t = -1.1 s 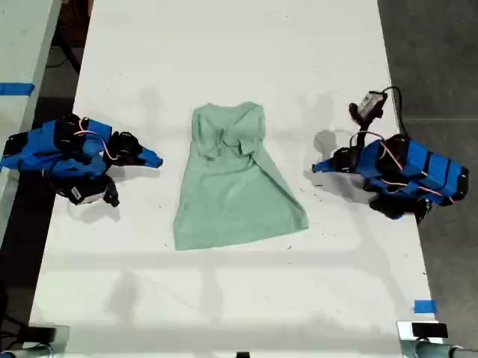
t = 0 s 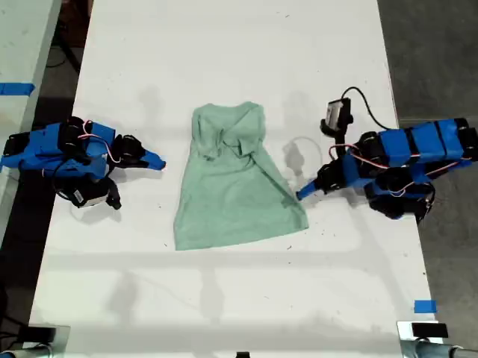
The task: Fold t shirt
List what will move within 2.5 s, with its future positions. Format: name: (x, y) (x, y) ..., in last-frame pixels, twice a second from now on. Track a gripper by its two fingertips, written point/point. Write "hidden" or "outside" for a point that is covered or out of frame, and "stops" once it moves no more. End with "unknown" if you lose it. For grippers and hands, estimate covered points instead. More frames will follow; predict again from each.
robot's right gripper: (324, 191)/(306, 192) (309, 212)/(290, 214) (306, 213)/(291, 214) (292, 206)/(290, 207) (259, 221)/(255, 223) (284, 197)/(265, 203)

